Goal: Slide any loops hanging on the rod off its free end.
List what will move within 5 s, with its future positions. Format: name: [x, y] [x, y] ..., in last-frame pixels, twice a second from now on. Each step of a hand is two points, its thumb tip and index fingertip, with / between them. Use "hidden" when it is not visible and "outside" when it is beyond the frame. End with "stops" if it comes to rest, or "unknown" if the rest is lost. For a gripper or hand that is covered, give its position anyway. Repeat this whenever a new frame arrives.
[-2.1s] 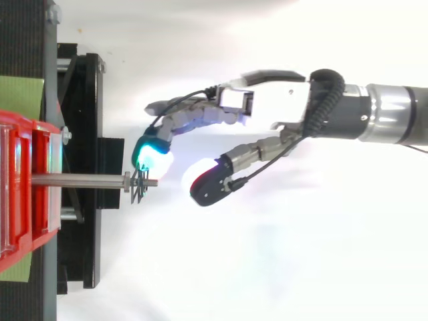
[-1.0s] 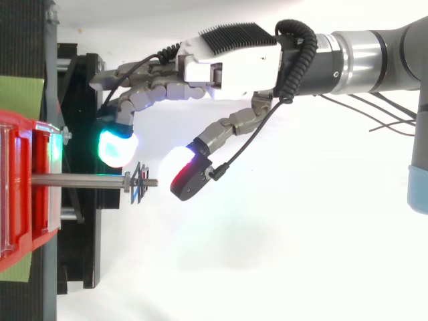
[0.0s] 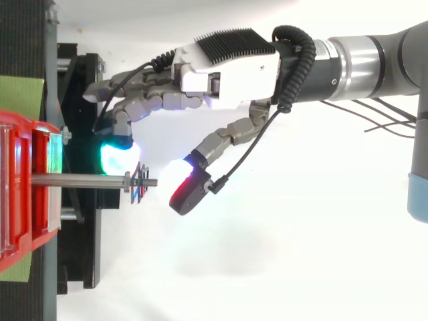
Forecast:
black rectangular loop: [135, 183] [135, 183] [135, 183] [137, 182] [140, 181] [144, 180] [149, 180] [164, 184] [184, 185] [205, 184] [210, 178]
black rectangular loop: [140, 184] [140, 184] [141, 184] [142, 183] [145, 182] [148, 182] [153, 183] [169, 187] [189, 191] [212, 192] [218, 190]
black rectangular loop: [145, 182] [145, 182] [145, 182] [146, 182] [148, 181] [152, 182] [157, 183] [173, 188] [193, 191] [215, 193] [222, 193]
five-fingered robot hand: [169, 205]/[121, 177] [170, 212]/[119, 184] [170, 218]/[123, 188] [168, 221]/[128, 188] [165, 222]/[133, 186] [162, 217]/[142, 187] [167, 219]/[150, 189] [185, 224]/[166, 195] [206, 225]/[187, 197] [228, 225]/[208, 193] [234, 222]/[214, 191]

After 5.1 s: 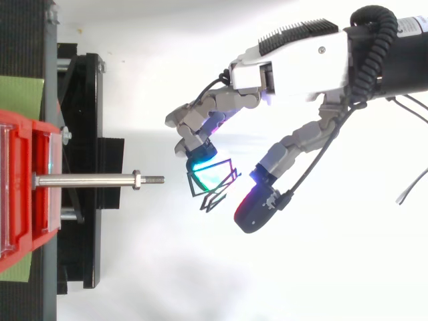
black rectangular loop: [211, 177] [213, 178] [216, 178] [216, 180] [214, 182] [212, 185] [212, 186] [213, 186] [215, 189] [217, 192] [223, 190]
black rectangular loop: [219, 189] [223, 191] [226, 192] [234, 178] [244, 154] [254, 131] [258, 121] stops
black rectangular loop: [223, 193] [231, 191] [238, 189] [244, 188] [247, 187] [251, 186] [254, 186] [255, 187] [255, 189] [255, 191] hidden
five-fingered robot hand: [235, 221]/[215, 191] [241, 224]/[220, 192] [247, 227]/[226, 193] [247, 226]/[228, 193] [243, 223]/[227, 192] [239, 220]/[226, 191] [238, 220]/[227, 190] [239, 221]/[228, 189] [240, 225]/[229, 192] [242, 229]/[230, 194] [241, 225]/[234, 193]

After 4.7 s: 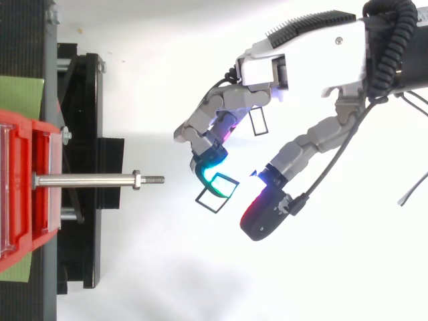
black rectangular loop: [217, 193] [226, 188] [229, 174] [234, 165] [243, 161] [248, 164] [255, 162] [259, 155] [260, 153] [267, 149] [271, 143]
black rectangular loop: [255, 192] hidden hidden hidden [268, 165] [270, 171] [277, 173] [281, 168] [283, 166] hidden hidden
five-fingered robot hand: [242, 230]/[231, 195] [241, 221]/[236, 193] [237, 200]/[241, 182] [237, 185]/[246, 176] [239, 181]/[252, 175] [241, 175]/[261, 178] [246, 169]/[271, 180] [251, 170]/[276, 178] [253, 173]/[278, 177] [272, 182]/[287, 176] [283, 184]/[292, 172]

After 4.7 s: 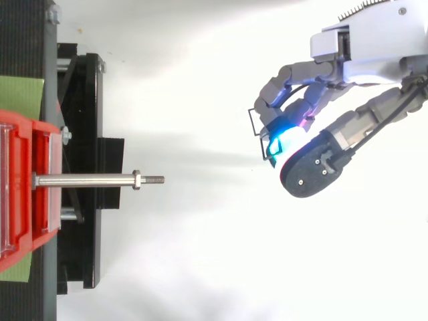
black rectangular loop: [272, 146] [271, 141] [270, 136] [270, 134] [266, 128] [277, 116] [298, 101] [319, 86] [310, 73] [308, 56] hidden
black rectangular loop: hidden hidden [304, 160] [304, 159] hidden hidden hidden hidden [348, 93] [340, 82] [355, 96]
five-fingered robot hand: [284, 188]/[292, 175] [282, 181]/[291, 170] [281, 174]/[290, 166] [280, 170]/[290, 162] [277, 166]/[285, 157] [290, 159]/[294, 144] [313, 151]/[313, 128] [337, 142]/[332, 112] [322, 127]/[320, 97] [312, 115]/[317, 78] [328, 127]/[335, 92]

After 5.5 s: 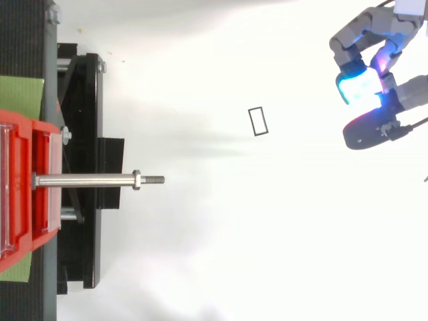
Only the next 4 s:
black rectangular loop: [370, 110] [357, 93] [326, 101] hidden hidden [303, 94] stops
five-fingered robot hand: [344, 138]/[353, 105] [329, 122]/[336, 90] [300, 125]/[304, 99] [285, 125]/[286, 99] [276, 125]/[275, 98] [275, 124]/[274, 96] stops

